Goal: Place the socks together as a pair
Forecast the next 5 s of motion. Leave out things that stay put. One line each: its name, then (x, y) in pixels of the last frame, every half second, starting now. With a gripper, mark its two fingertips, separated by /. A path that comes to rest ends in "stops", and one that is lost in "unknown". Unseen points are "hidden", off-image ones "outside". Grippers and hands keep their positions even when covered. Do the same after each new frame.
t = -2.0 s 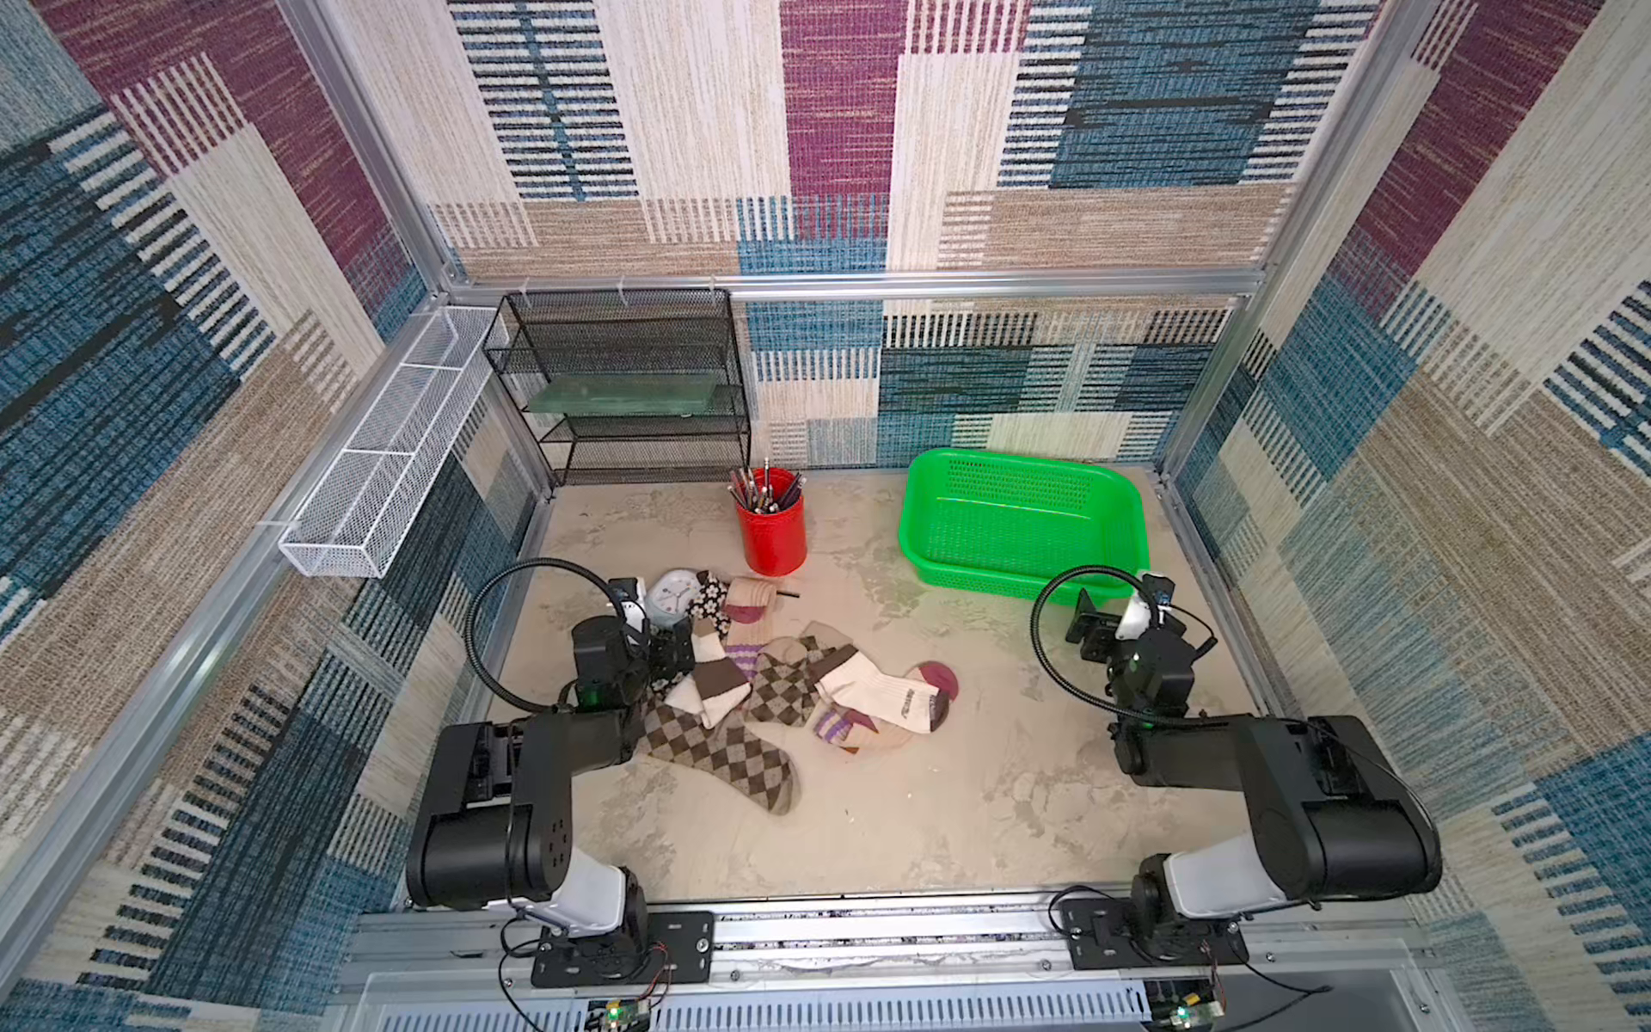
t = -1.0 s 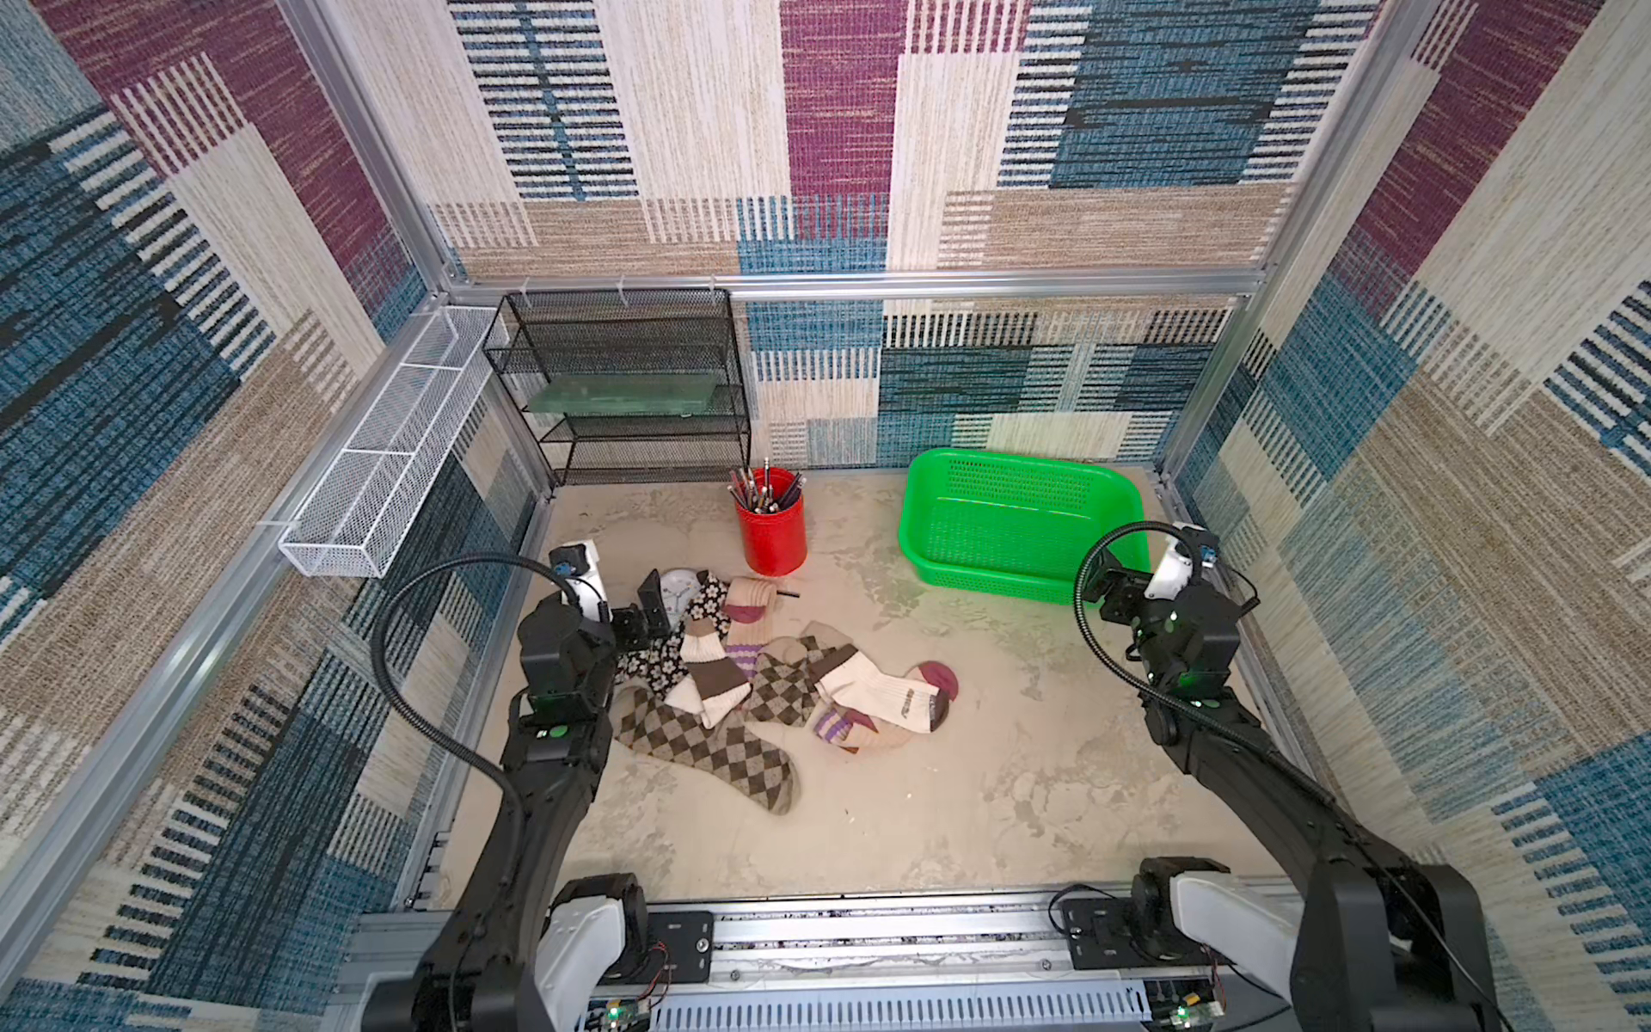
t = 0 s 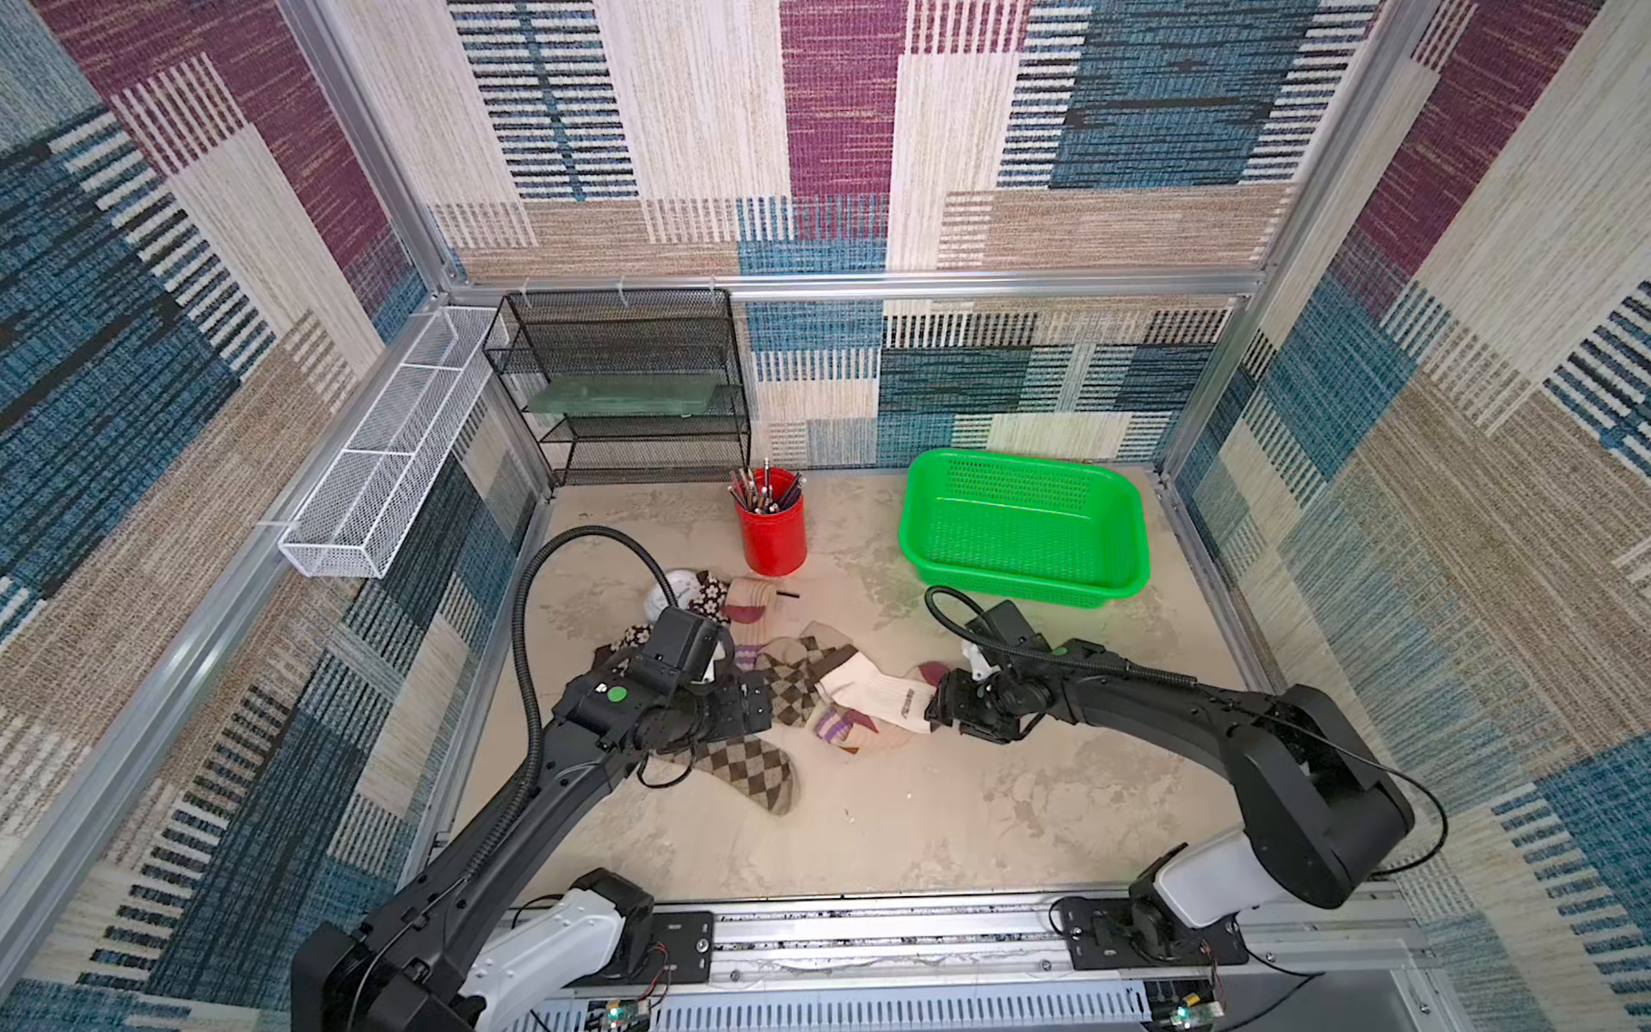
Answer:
cream and brown striped sock: (872, 689) (869, 684) (877, 648) (967, 585) (933, 648) (917, 716) (929, 751) (954, 748) stops
tan sock with maroon toe: (885, 715) (885, 715) (893, 707) (893, 707) (887, 701) (860, 670) (849, 658) stops
brown argyle sock: (787, 679) (787, 679) (787, 679) (786, 680) (777, 683) (753, 680) stops
robot's left gripper: (702, 722)/(770, 705) (720, 733)/(784, 716) (775, 739)/(834, 725) (859, 750)/(901, 738) (848, 717)/(884, 698) (779, 663)/(819, 645) (811, 666)/(855, 651) (812, 688)/(857, 672) (786, 675)/(838, 658) (662, 675)/(717, 645) (661, 635)/(694, 620)
robot's right gripper: (926, 715)/(959, 727) (932, 681)/(934, 682) (920, 587)/(922, 587) (989, 514)/(990, 515) (943, 546)/(944, 547) (945, 647)/(946, 647) (1016, 723)/(1018, 723) (1056, 726)/(1061, 728) (1044, 654)/(1092, 677) (955, 669)/(1006, 680) (931, 672)/(981, 680)

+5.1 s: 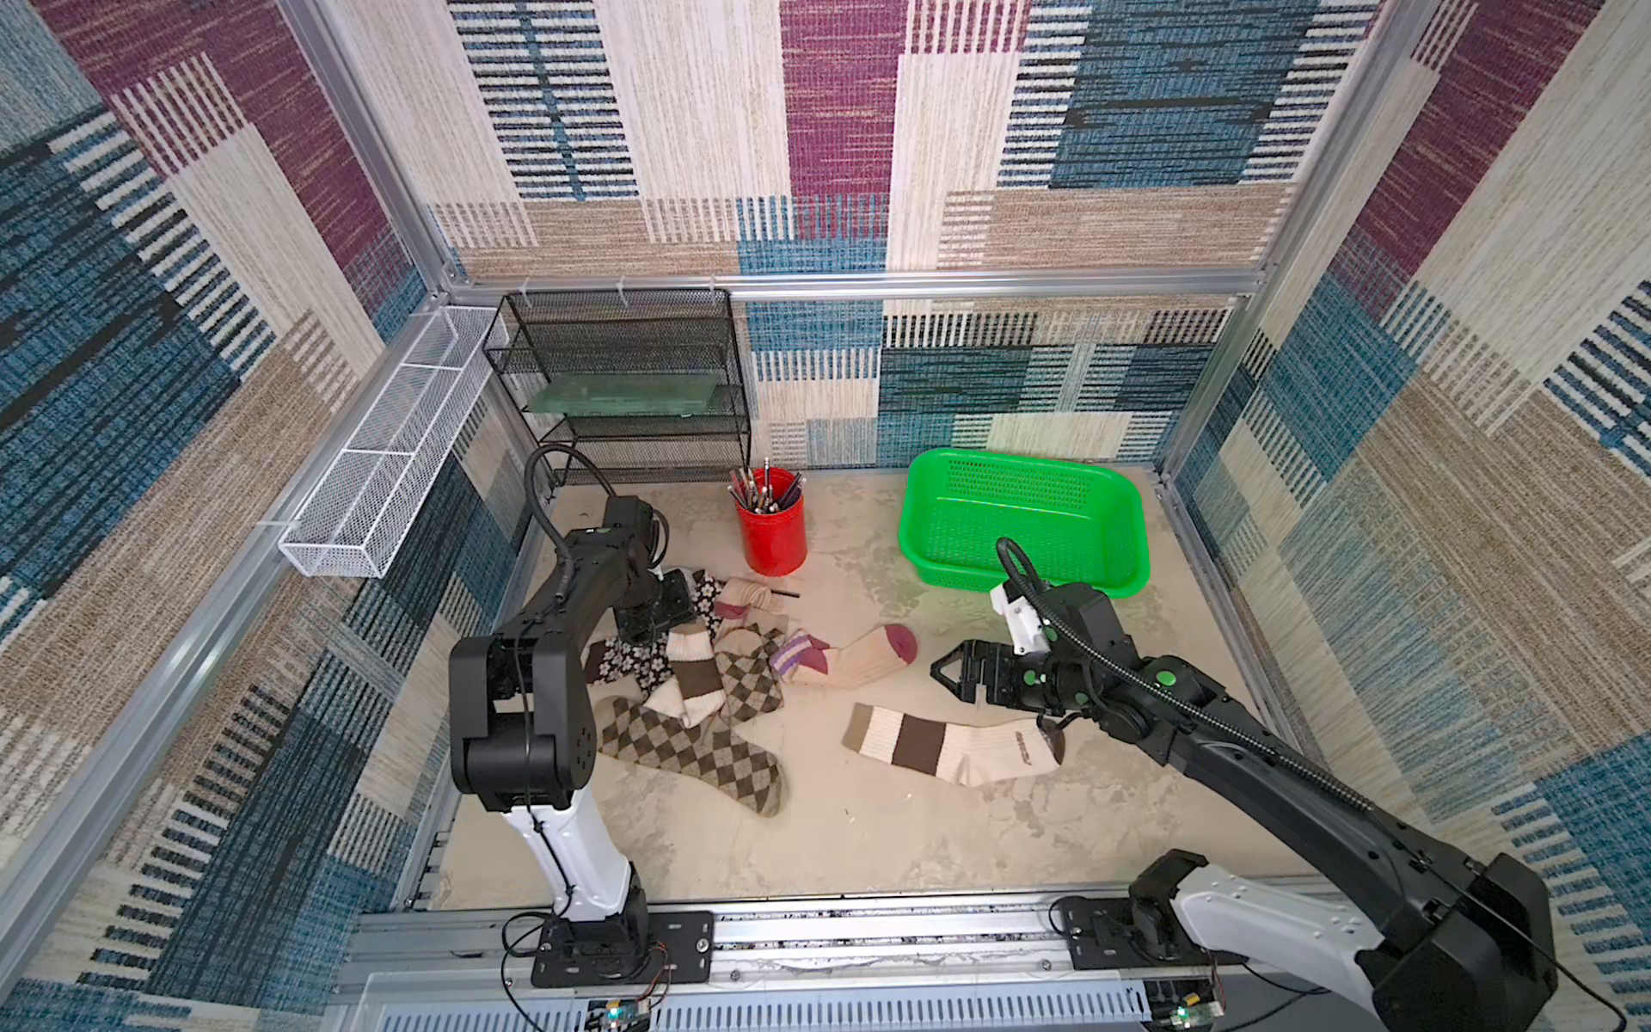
cream and brown striped sock: (691, 681) (693, 678) (726, 657) (857, 653) (849, 697) (810, 726) (792, 736) (788, 733) (785, 727) (838, 729) (925, 732)
robot's left gripper: (664, 633)/(693, 620) (679, 630)/(681, 629) (718, 595)/(719, 594) (845, 597)/(846, 597) (813, 650)/(814, 649) (726, 666)/(726, 666) (706, 694)/(707, 693) (700, 698)/(701, 698) (697, 703)/(698, 703) (743, 696)/(744, 696) (832, 704)/(833, 703)
robot's right gripper: (932, 671)/(982, 679) (934, 666)/(985, 676) (935, 656)/(986, 665) (989, 635)/(1039, 653) (971, 676)/(1017, 690) (865, 738)/(911, 742) (832, 777)/(866, 776) (831, 777)/(858, 776) (843, 758)/(845, 758) (891, 735)/(894, 734) (1033, 742)/(1035, 742)

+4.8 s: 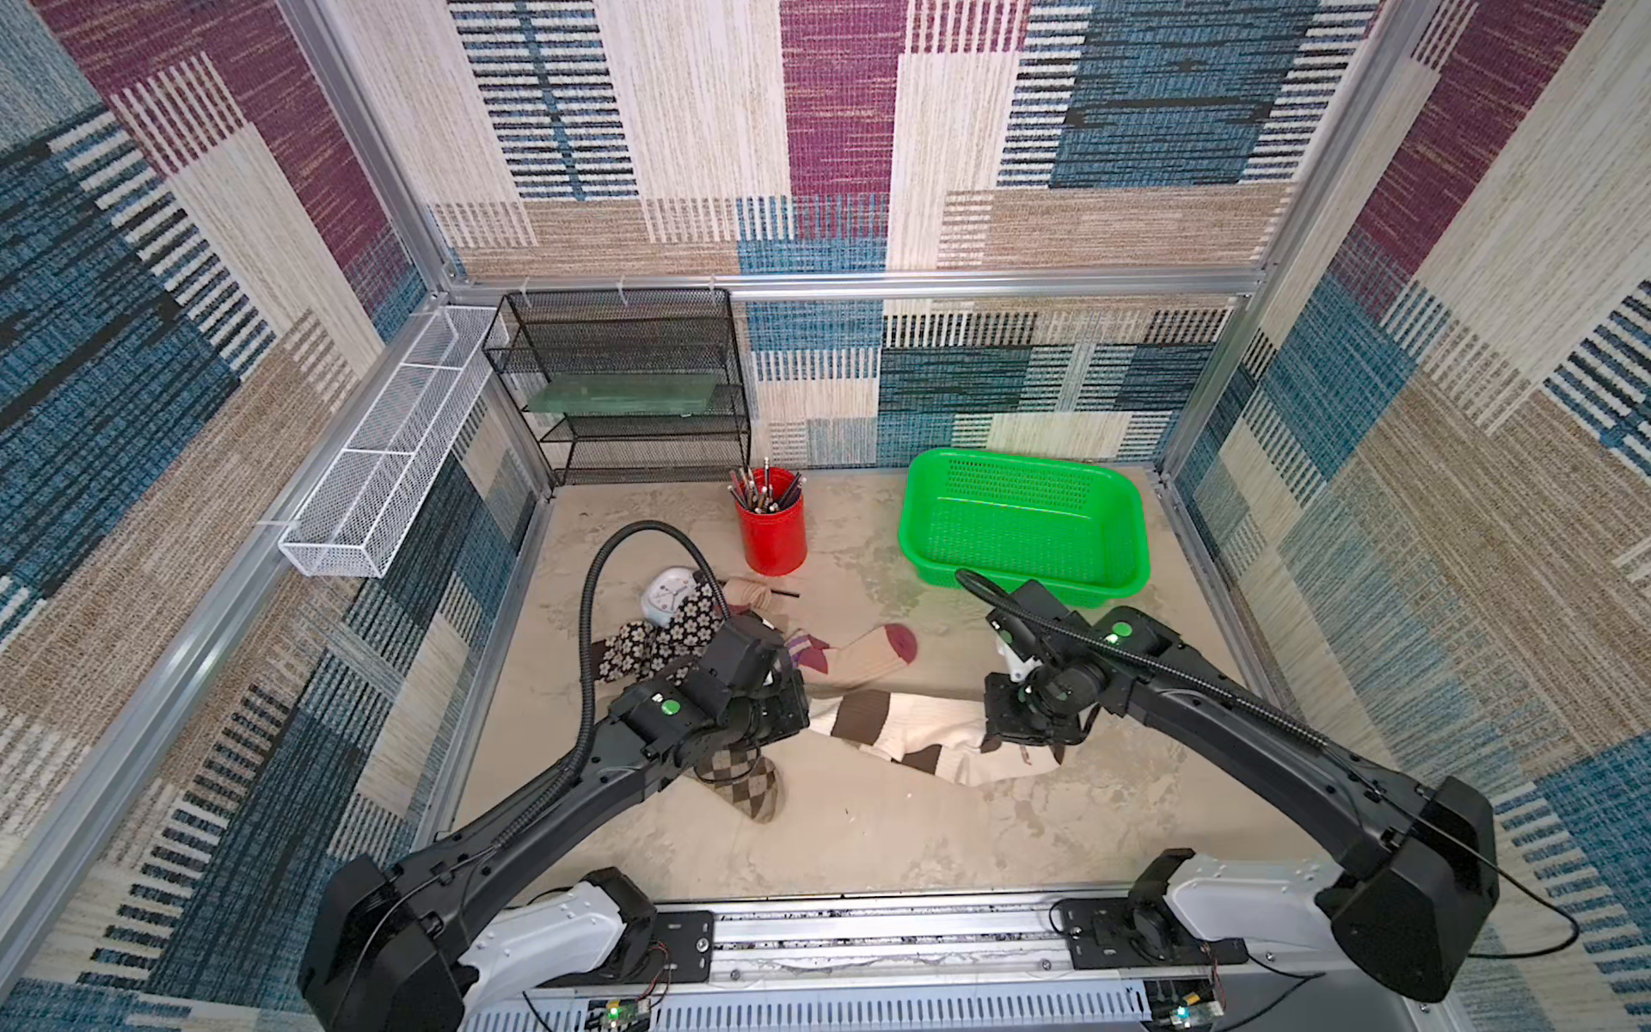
cream and brown striped sock: (954, 748) (954, 748) (954, 748) (954, 748) (954, 748) (954, 748) (954, 748) (954, 748) (954, 748) (954, 750) (971, 687)
cream and brown striped sock: (908, 725) (949, 743) (954, 747) (952, 748) (952, 748) (949, 747) (947, 746) (947, 746) (947, 746) (949, 748) (970, 686)
robot's left gripper: (804, 706)/(805, 706) (874, 707)/(875, 707) (884, 713)/(885, 713) (871, 701)/(890, 700) (844, 686)/(874, 682) (734, 676)/(782, 655) (732, 731)/(776, 713) (823, 731)/(866, 724) (841, 733)/(874, 730) (874, 732)/(875, 732) (900, 661)/(901, 660)
robot's right gripper: (994, 734)/(996, 735) (1057, 750)/(1059, 751) (1052, 747)/(1058, 747) (1038, 741)/(1077, 746) (1002, 714)/(1040, 722) (952, 692)/(1002, 696) (947, 724)/(999, 731) (1001, 733)/(1066, 762) (1016, 751)/(1067, 776) (1025, 751)/(1035, 756) (1023, 683)/(1027, 686)

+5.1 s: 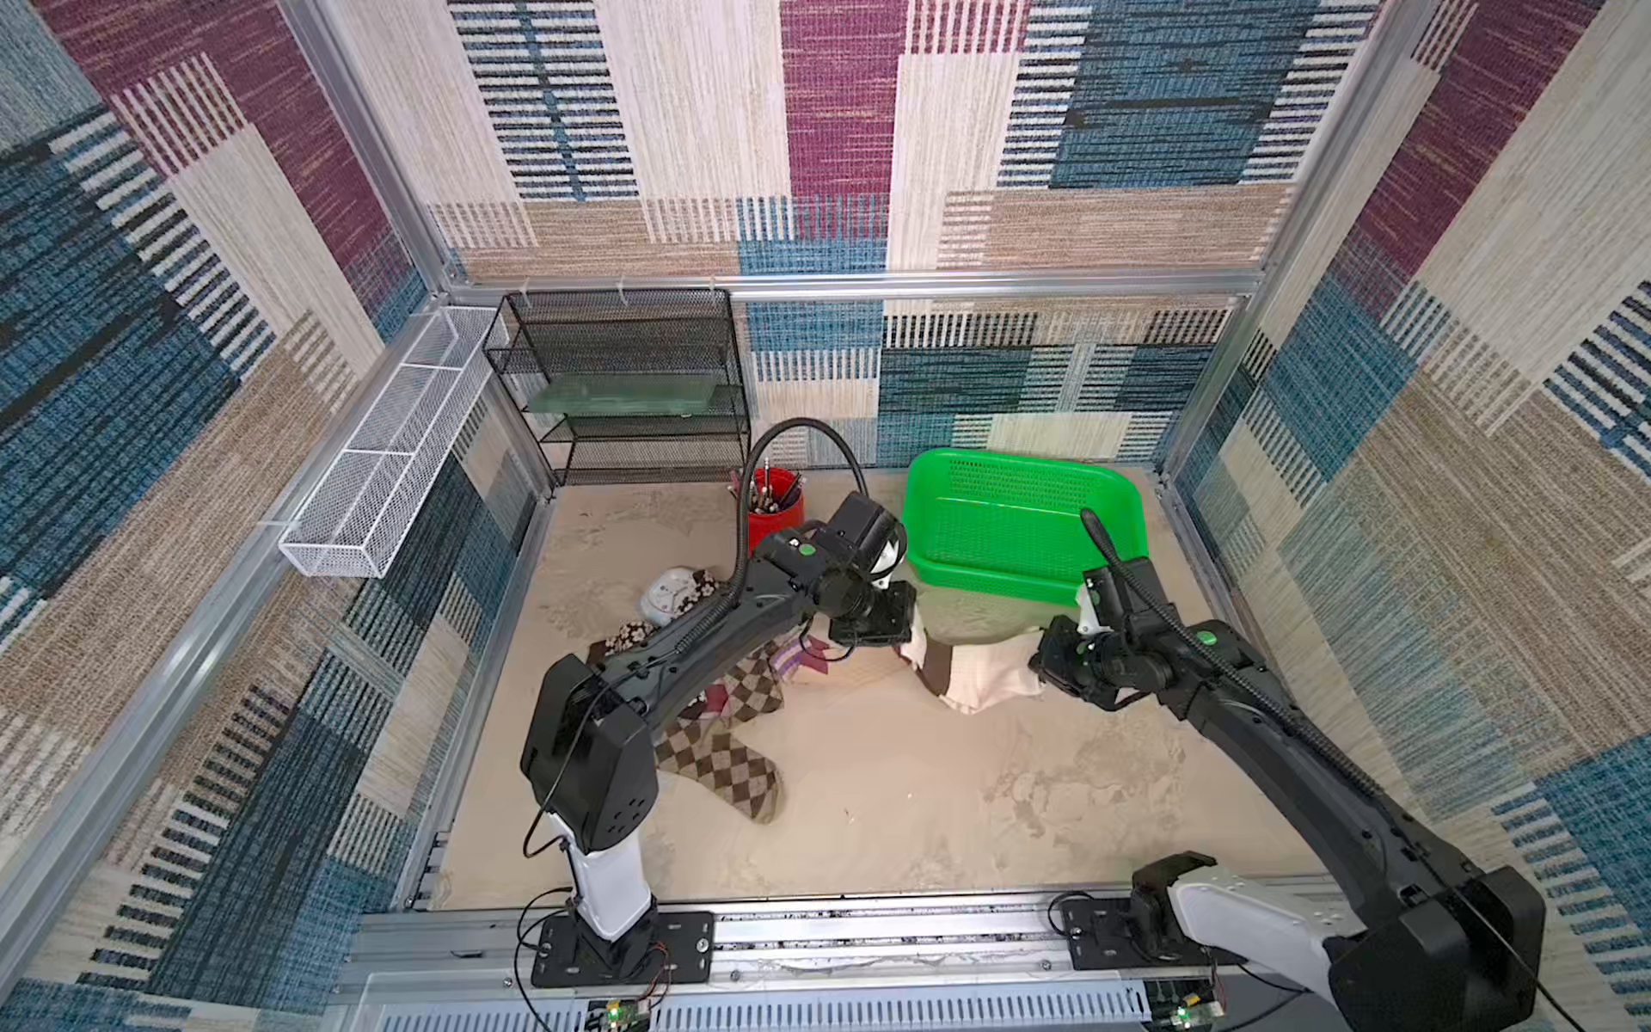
cream and brown striped sock: (975, 671) (1037, 555) (1009, 516) (1007, 533) (1006, 547) stops
cream and brown striped sock: (975, 671) (1037, 555) (1009, 516) (1007, 533) (1006, 545) stops
robot's left gripper: (910, 636)/(911, 636) (971, 515)/(972, 515) (936, 500)/(937, 500) (946, 516)/(947, 515) (901, 497)/(930, 486) (815, 458)/(855, 448) (756, 572)/(802, 567) (755, 656)/(791, 644) (769, 665)/(792, 657) (768, 680)/(790, 673) (768, 683)/(790, 675)
robot's right gripper: (1031, 662)/(1035, 664) (1097, 555)/(1101, 558) (1084, 518)/(1086, 521) (1069, 525)/(1071, 527) (1078, 518)/(1113, 540) (1028, 519)/(1082, 541) (946, 631)/(997, 643) (886, 632)/(926, 636) (884, 641)/(895, 639) (878, 640)/(901, 635) (894, 633)/(919, 630)

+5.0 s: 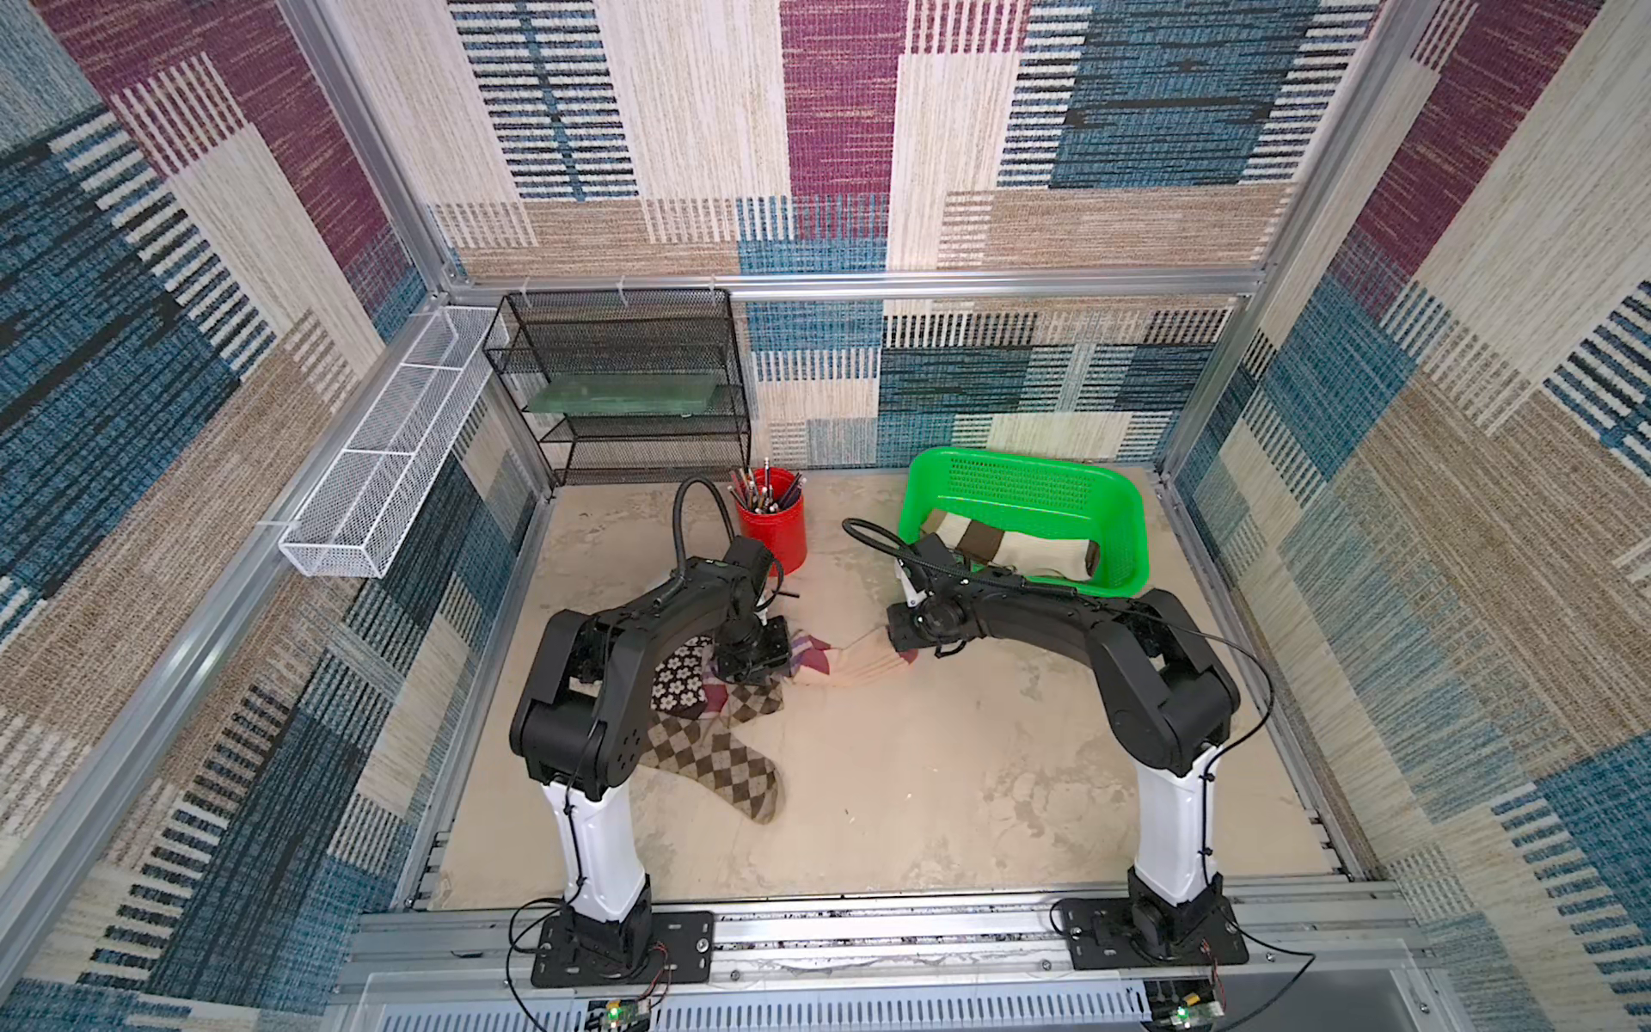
tan sock with maroon toe: (849, 658) (838, 659) (832, 685) (826, 717) (823, 734) (823, 738) (833, 723) (910, 701) (916, 697) (899, 675) (865, 624)
robot's left gripper: (768, 683)/(790, 675) (769, 686)/(790, 678) (769, 689)/(790, 682) (789, 687)/(808, 679) (772, 685)/(802, 673) (745, 694)/(769, 684) (738, 712)/(758, 703) (739, 714)/(759, 705) (747, 712)/(768, 703) stops
robot's right gripper: (892, 633)/(920, 629) (880, 635)/(886, 633) (860, 717)/(864, 712) (835, 781)/(838, 774) (856, 794)/(873, 765) (835, 808)/(841, 802) (860, 802)/(864, 800) (963, 741)/(995, 740) (975, 739)/(1013, 753) (970, 715)/(972, 716) (881, 577)/(883, 578)

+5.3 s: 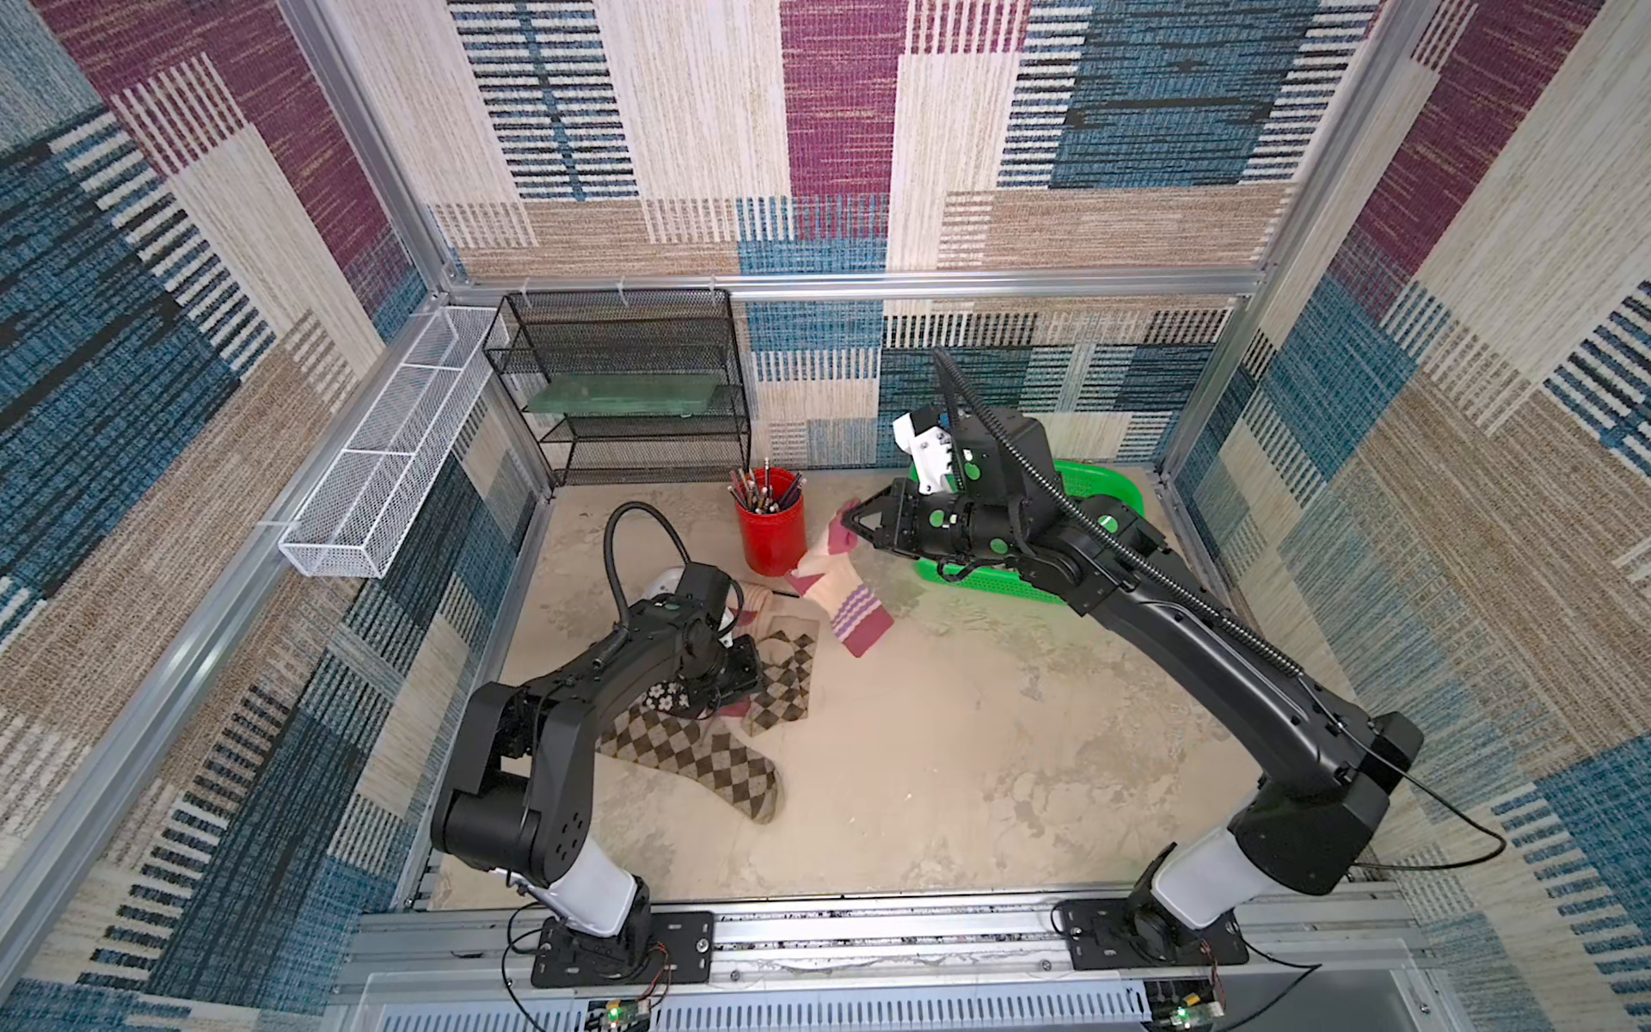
tan sock with maroon toe: (841, 586) (891, 699) (928, 729) (942, 735) stops
tan sock with maroon toe: (740, 642) (740, 642) (740, 642) (739, 643) (736, 644) (737, 642) (739, 639) (744, 613) (807, 601) (853, 628) (851, 668)
robot's left gripper: (744, 696)/(765, 687) (743, 699)/(765, 690) (743, 698)/(767, 688) (733, 679)/(772, 663) (703, 659)/(744, 643) (711, 689)/(741, 679) (723, 697)/(727, 695) (736, 610)/(737, 609) (794, 542)/(796, 541) (886, 599)/(887, 598) (794, 629)/(794, 628)
robot's right gripper: (846, 518)/(848, 519) (961, 726)/(963, 726) (1031, 764)/(1039, 768) (1015, 720)/(1050, 736) (927, 741)/(979, 750) (923, 737)/(977, 745) (924, 726)/(978, 735) (908, 703)/(960, 708) (911, 675)/(959, 679) (938, 664)/(980, 669) (923, 681)/(965, 688)

